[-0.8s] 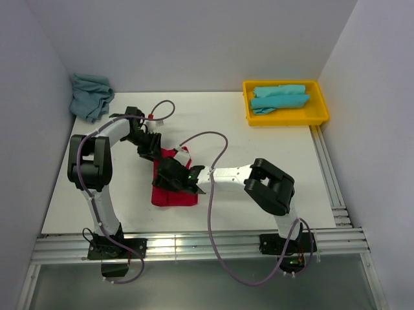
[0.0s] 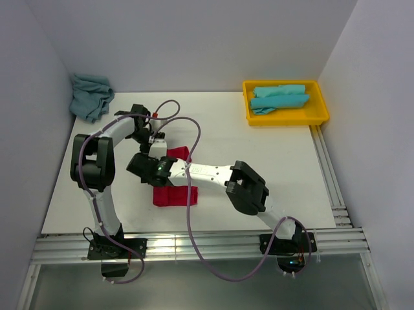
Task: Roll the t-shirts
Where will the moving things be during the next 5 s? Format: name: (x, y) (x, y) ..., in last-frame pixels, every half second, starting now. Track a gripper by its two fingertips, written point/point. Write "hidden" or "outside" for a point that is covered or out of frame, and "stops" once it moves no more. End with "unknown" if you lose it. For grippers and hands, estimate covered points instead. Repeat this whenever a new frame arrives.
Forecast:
red t-shirt: (175, 177) (176, 177) (178, 177) (182, 175) (181, 173) (178, 172) stops
robot's left gripper: (159, 161)/(164, 161) (156, 156)/(167, 157) (155, 147)/(167, 148) (153, 147)/(164, 148) (156, 157)/(166, 157) (165, 162)/(174, 162) (166, 161)/(175, 163) (166, 161)/(176, 162) stops
robot's right gripper: (149, 175)/(160, 175) (156, 179)/(168, 179) (163, 181)/(175, 181) (172, 180)/(179, 181) (174, 175)/(178, 177) (172, 174)/(175, 178) (174, 173)/(182, 177) (176, 172)/(188, 175) (181, 171)/(195, 174) (175, 165)/(187, 170) (176, 165)/(182, 168)

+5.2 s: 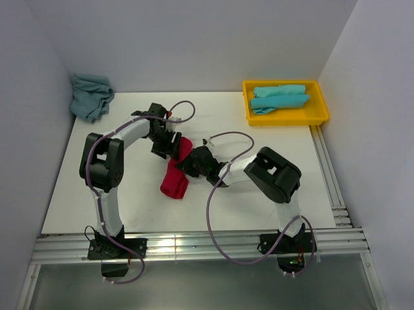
red t-shirt: (178, 168) (178, 168) (187, 165) (201, 147) (231, 122) (273, 101) (279, 109) stops
robot's left gripper: (167, 158)/(178, 160) (170, 139)/(182, 141) (148, 130)/(161, 132) (141, 141)/(153, 144) (141, 142)/(153, 144) (143, 140)/(155, 142) (144, 141)/(156, 143) (147, 143)/(158, 145) (150, 142)/(161, 145) (152, 142)/(164, 145) (152, 139)/(164, 142)
robot's right gripper: (178, 166)/(180, 167) (178, 166)/(181, 167) (186, 160)/(189, 163) (198, 143)/(200, 145) (235, 113)/(236, 117) (276, 92)/(277, 96) (280, 108)/(280, 112) (279, 106)/(279, 109) (278, 101)/(278, 110) (279, 102)/(279, 114) (281, 103)/(281, 117)

